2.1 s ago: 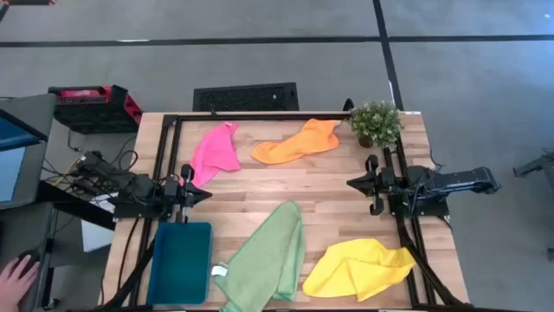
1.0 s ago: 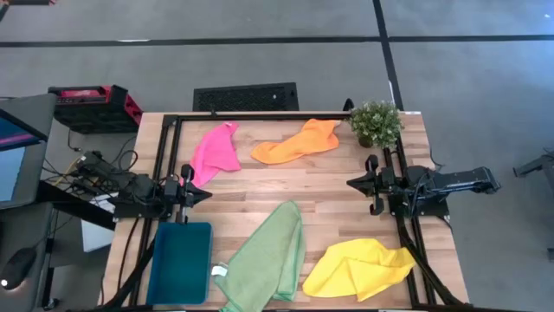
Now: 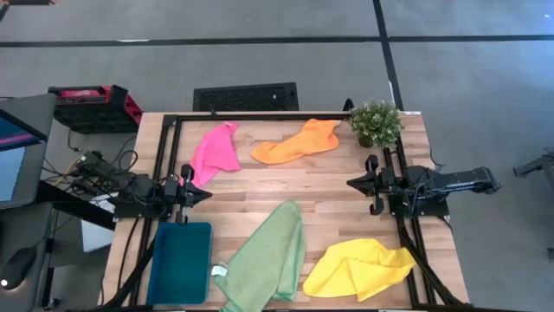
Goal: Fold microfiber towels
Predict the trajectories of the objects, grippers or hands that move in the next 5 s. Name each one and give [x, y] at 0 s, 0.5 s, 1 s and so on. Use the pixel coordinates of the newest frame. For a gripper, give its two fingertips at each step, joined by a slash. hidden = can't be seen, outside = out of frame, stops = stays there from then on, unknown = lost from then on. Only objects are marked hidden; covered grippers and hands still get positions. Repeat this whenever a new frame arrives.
robot's left gripper: [212, 195]/[212, 195] [212, 194]/[212, 194] [212, 194]/[212, 194] [212, 188]/[212, 188] [211, 179]/[211, 179] [217, 182]/[217, 182] stops
robot's right gripper: [347, 184]/[347, 182] [355, 187]/[354, 185] [361, 180]/[361, 178] [357, 171]/[357, 171] [333, 174]/[333, 174] [308, 202]/[308, 202] [293, 219]/[295, 215] stops

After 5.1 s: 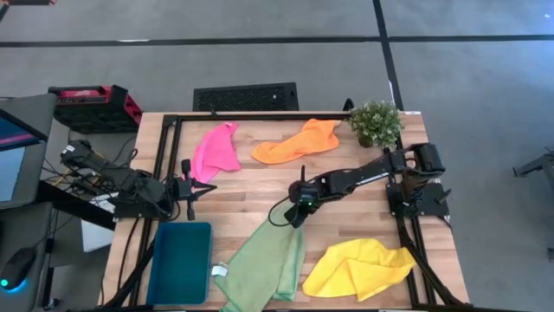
green microfiber towel: [263, 260] [268, 249] [274, 231] [278, 216] [280, 211] [280, 211] [280, 211] [280, 211] [280, 211] [279, 206] [278, 200]
robot's left gripper: [217, 187]/[217, 187] [219, 187]/[219, 187] [224, 189]/[225, 195] [233, 209]/[233, 215] [238, 229]/[239, 234] [239, 234]/[238, 240] [237, 229]/[237, 235] [239, 230]/[238, 236] [238, 233]/[238, 235] [242, 224]/[242, 224] [239, 207]/[239, 207]
robot's right gripper: [294, 216]/[296, 214] [299, 198]/[299, 197] [298, 181]/[299, 180] [300, 163]/[300, 162] [299, 158]/[300, 158] [298, 158]/[299, 158] [298, 158]/[298, 158] [298, 158]/[298, 158] [298, 158]/[298, 158] [298, 160]/[298, 160] [303, 157]/[303, 156]

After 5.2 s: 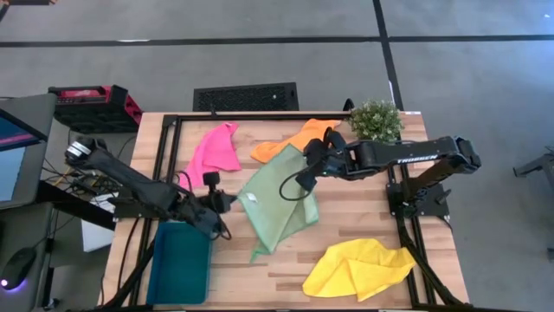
green microfiber towel: [278, 198] [274, 176] [275, 143] [279, 177] [280, 198] [279, 205] [280, 203] [280, 200] [280, 196] stops
robot's left gripper: [237, 195]/[238, 195] [231, 159]/[231, 159] [232, 125]/[232, 125] [235, 176]/[235, 176] [233, 218]/[233, 218] [231, 231]/[231, 231] [236, 201]/[236, 201] [238, 191]/[238, 191] [234, 179]/[234, 179] [232, 175]/[232, 175] [231, 167]/[234, 173]
robot's right gripper: [304, 156]/[305, 155] [310, 150]/[310, 149] [319, 124]/[319, 123] [321, 167]/[321, 166] [324, 206]/[324, 205] [324, 220]/[324, 219] [321, 201]/[321, 200] [318, 192]/[319, 192] [320, 184]/[320, 183] [321, 183]/[322, 182] [320, 181]/[324, 177]

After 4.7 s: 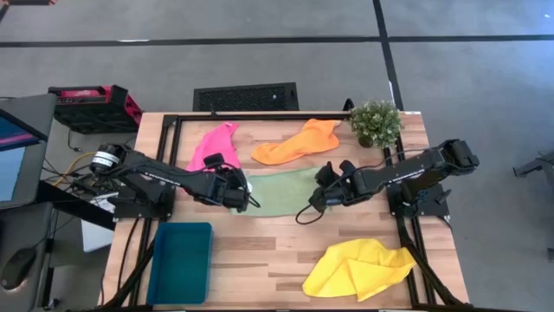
green microfiber towel: [280, 193] [280, 193] [280, 193] [280, 193] [280, 193] [280, 193] [280, 193] [284, 193] [297, 192] [305, 192] [311, 191]
robot's left gripper: [231, 172]/[232, 174] [231, 170]/[235, 177] [236, 192]/[237, 200] [239, 198]/[239, 206] [242, 210]/[242, 218] [240, 211]/[240, 219] [240, 213]/[240, 217] [247, 206]/[247, 207] [271, 196]/[271, 196] [289, 192]/[289, 192] [312, 189]/[312, 189]
robot's right gripper: [321, 182]/[323, 180] [319, 181]/[325, 174] [319, 218]/[319, 206] [316, 217]/[315, 207] [315, 215]/[315, 205] [315, 215]/[315, 205] [315, 215]/[315, 205] [315, 212]/[315, 202] [318, 207]/[319, 197] [320, 206]/[322, 197] [329, 208]/[330, 198]

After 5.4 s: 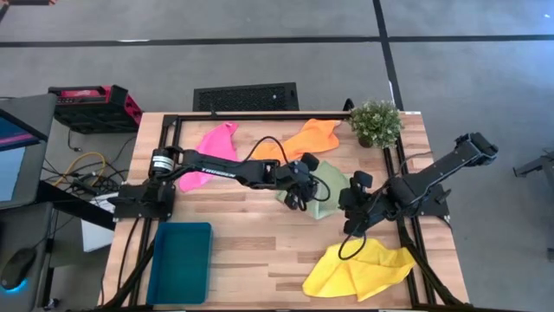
green microfiber towel: [316, 190] [316, 191] [314, 194] [296, 202] [280, 208] [276, 212] [286, 209] [293, 209] [301, 210] stops
robot's left gripper: [319, 182]/[319, 182] [319, 189]/[319, 189] [289, 201]/[289, 201] [257, 223]/[257, 223] [243, 236]/[243, 236] [247, 224]/[247, 224] [278, 209]/[278, 209] [301, 204]/[301, 204] [305, 200]/[305, 200] [310, 200]/[310, 200] [319, 198]/[319, 198]
robot's right gripper: [339, 208]/[341, 198] [335, 202]/[338, 193] [330, 206]/[333, 198] [325, 207]/[328, 199] [316, 216]/[319, 208] [314, 221]/[316, 213] [314, 222]/[316, 214] [314, 222]/[316, 214] [315, 227]/[316, 218] [324, 226]/[325, 216] [325, 226]/[327, 216]

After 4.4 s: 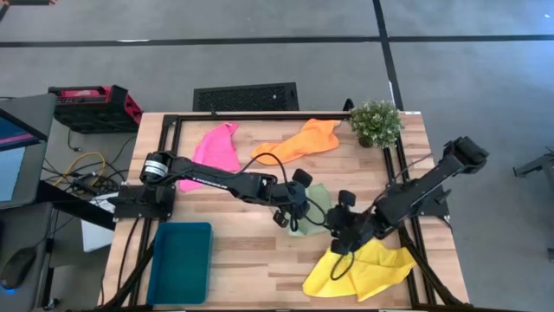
green microfiber towel: [303, 210] [303, 209] [303, 209] [303, 210] [303, 211] [302, 211] [302, 211] [301, 211] [297, 211] [273, 208] [243, 204]
robot's left gripper: [309, 200]/[309, 200] [318, 200]/[318, 200] [321, 199]/[320, 200] [323, 199]/[319, 205] [310, 200]/[306, 207] [281, 222]/[276, 229] [284, 226]/[279, 233] [285, 226]/[280, 233] [278, 226]/[277, 226] [255, 219]/[255, 219] [225, 211]/[225, 211]

